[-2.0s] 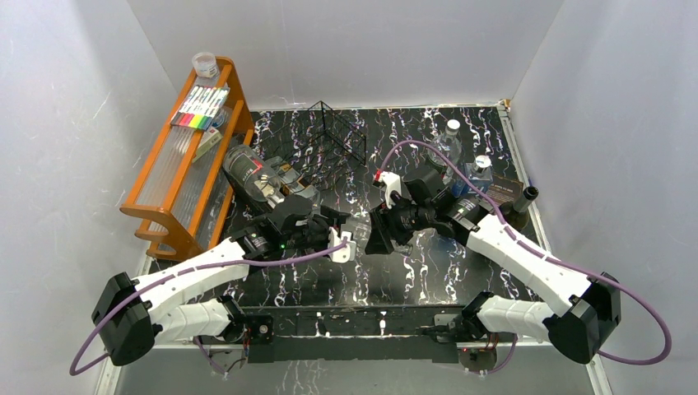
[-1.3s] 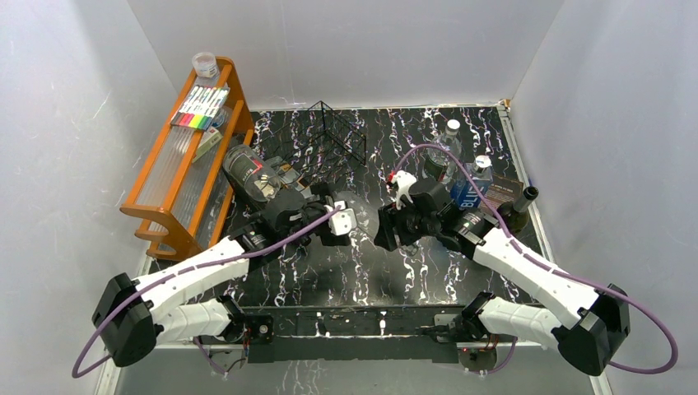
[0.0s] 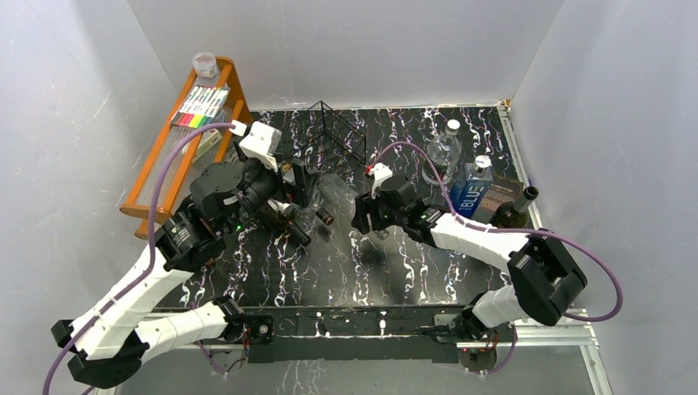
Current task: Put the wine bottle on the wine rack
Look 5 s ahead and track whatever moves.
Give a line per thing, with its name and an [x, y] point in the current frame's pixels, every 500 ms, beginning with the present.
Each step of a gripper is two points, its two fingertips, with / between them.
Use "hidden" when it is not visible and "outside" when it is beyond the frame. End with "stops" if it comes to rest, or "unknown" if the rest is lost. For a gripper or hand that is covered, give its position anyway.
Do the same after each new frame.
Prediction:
clear glass bottle: [347, 200] [333, 191] [319, 174] [315, 169] stops
robot's left gripper: [284, 155]/[320, 171] [289, 158]/[325, 174] [295, 162]/[330, 178] [295, 161]/[330, 177] [294, 160]/[330, 177] [288, 160]/[325, 176] [284, 167]/[320, 182] [296, 197]/[328, 210] [297, 198]/[329, 212] [295, 196]/[327, 210] [301, 191]/[333, 205]
robot's right gripper: [354, 222]/[371, 214] [340, 210]/[355, 204] [323, 191]/[337, 186] [317, 183]/[331, 179] [315, 183]/[331, 180] [320, 180]/[340, 177] [347, 166]/[371, 166] [402, 116]/[434, 121] [442, 124]/[475, 130] [462, 152]/[499, 159] [451, 175]/[477, 177]

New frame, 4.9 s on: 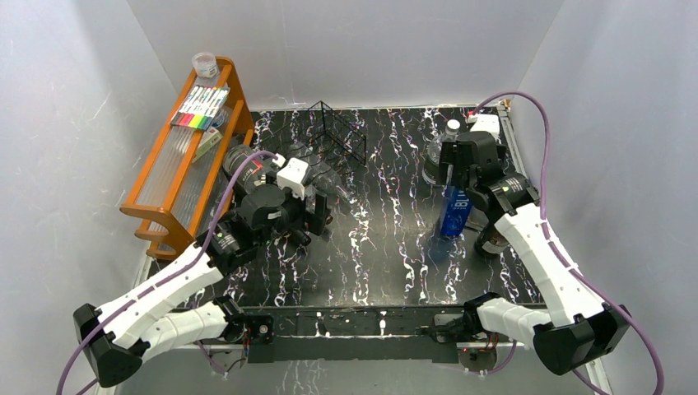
blue square bottle: [461, 202] [459, 203] [410, 221] [382, 231] [373, 230] [367, 232] [364, 229] [369, 221] [370, 213] [372, 206] [373, 205]
robot's left gripper: [298, 194]/[330, 208] [307, 189]/[338, 204] [339, 205]/[360, 230] [347, 224]/[363, 249] [349, 224]/[365, 251] [355, 224]/[365, 250] [357, 227]/[362, 249] [361, 204]/[361, 227] [369, 191]/[363, 210] stops
robot's right gripper: [447, 171]/[480, 174] [448, 178]/[474, 179] [412, 194]/[433, 194] [396, 203]/[413, 206] [390, 203]/[405, 206] [386, 205]/[398, 208] [385, 211]/[399, 213] [392, 206]/[411, 199] [387, 214]/[407, 206] [385, 234]/[403, 225] [384, 232]/[399, 224]

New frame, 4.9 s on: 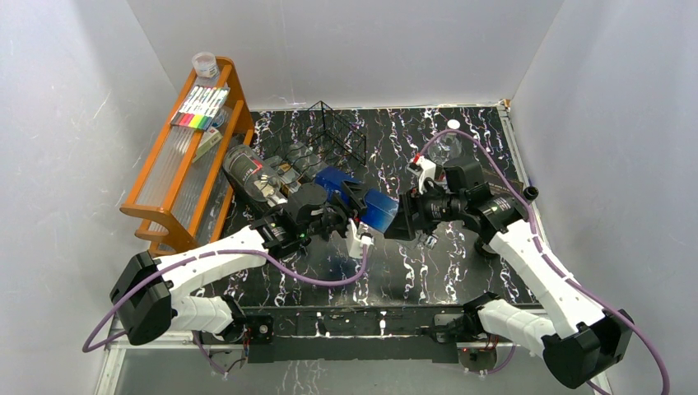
blue square bottle: [372, 205] [381, 203] [390, 201] [386, 200] [381, 198] [376, 196] [366, 186] [349, 167] [342, 160] stops
robot's left gripper: [370, 188]/[365, 207] [368, 180]/[364, 209] [360, 167]/[364, 202] [317, 150]/[347, 183] [302, 179]/[332, 206] [300, 184]/[331, 210] stops
robot's right gripper: [385, 233]/[400, 225] [386, 228]/[401, 220] [398, 224]/[416, 218] [398, 227]/[417, 222] [388, 213]/[406, 208] [387, 217]/[405, 213] [381, 212]/[398, 208] [370, 201]/[386, 197] [352, 180]/[367, 176] [346, 174]/[360, 170] [344, 170]/[363, 165]

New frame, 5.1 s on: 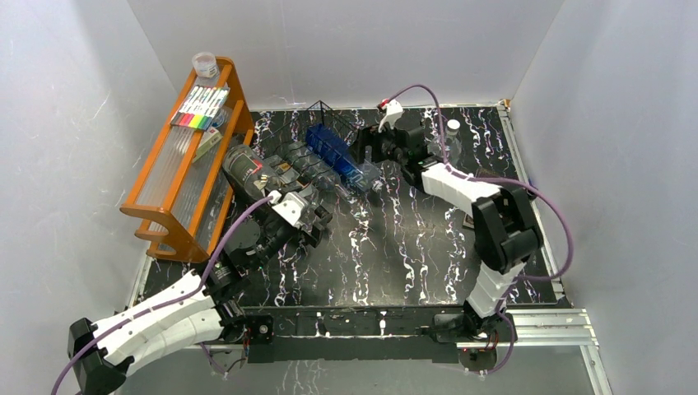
dark green wine bottle: [504, 225] [504, 225] [504, 225] [504, 225] [504, 225] [504, 225] [501, 224] [479, 222] [426, 217] [395, 230] [385, 237]
robot's left gripper: [303, 187]/[332, 212] [283, 209]/[316, 214] [290, 217]/[320, 225] [302, 214]/[331, 228] [309, 210]/[338, 224] [307, 211]/[336, 225] [310, 210]/[339, 224] [318, 213]/[345, 230] [339, 222]/[361, 243] [354, 225]/[375, 246] [375, 220]/[392, 244]
robot's right gripper: [349, 148]/[371, 142] [394, 158]/[423, 158] [474, 158]/[514, 168] [502, 166]/[542, 183] [505, 177]/[542, 194] [521, 187]/[548, 202] [522, 189]/[534, 195] [498, 176]/[511, 181] [443, 187]/[451, 191] [424, 199]/[430, 202] [417, 200]/[423, 203]

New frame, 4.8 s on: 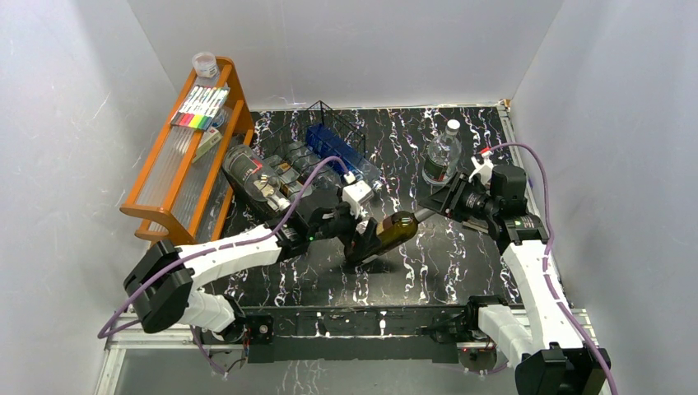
dark green wine bottle: [387, 235] [380, 241] [376, 242] [372, 236] [371, 226] [372, 226] [370, 226] [368, 225] [372, 213] [376, 201] [368, 189]
robot's left gripper: [362, 220]/[382, 242] [377, 226]/[392, 250] [378, 239]/[390, 263] [371, 249]/[377, 270] [366, 222]/[370, 249] [358, 201]/[355, 229] [362, 199]/[354, 224] [359, 199]/[351, 224] [355, 203]/[347, 229] [359, 188]/[358, 224] [336, 166]/[356, 201]
robot's right gripper: [421, 201]/[428, 204] [415, 203]/[420, 205] [413, 208]/[418, 210] [412, 212]/[417, 214] [409, 219]/[420, 221] [400, 224]/[413, 219] [384, 247]/[397, 237] [378, 256]/[386, 251] [378, 259]/[385, 254] [391, 247]/[400, 244] [396, 239]/[405, 236]

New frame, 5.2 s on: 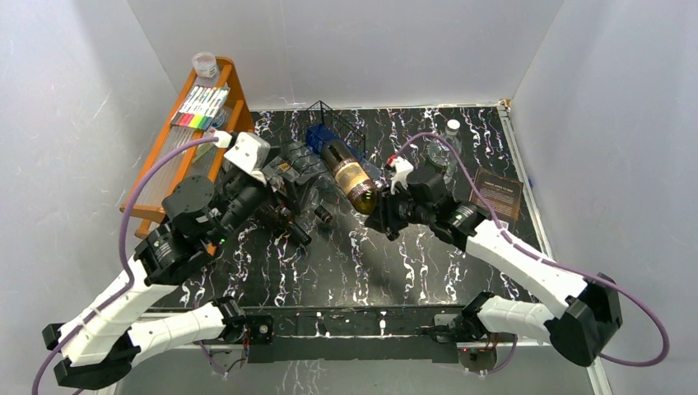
dark green wine bottle: [354, 182] [309, 167] [294, 166] stops
clear bottle with green label and white cap: [442, 155] [442, 155] [442, 155] [442, 155] [442, 155] [442, 155] [442, 155] [442, 155] [442, 155] [430, 175] [414, 204]
robot's left gripper: [283, 148]/[320, 172] [273, 157]/[309, 181] [274, 158]/[311, 181] [276, 159]/[312, 183] [278, 160]/[314, 183] [278, 158]/[314, 182] [296, 172]/[329, 195] [309, 196]/[340, 214] [310, 201]/[342, 214] [320, 195]/[352, 208] [343, 206]/[372, 220]
robot's right gripper: [366, 222]/[374, 219] [321, 201]/[329, 198] [306, 200]/[314, 198] [300, 200]/[309, 197] [294, 196]/[315, 188] [325, 168]/[351, 160] [436, 126]/[468, 133] [443, 135]/[467, 140] [445, 134]/[457, 136] [440, 158]/[452, 159] [425, 191]/[436, 193]

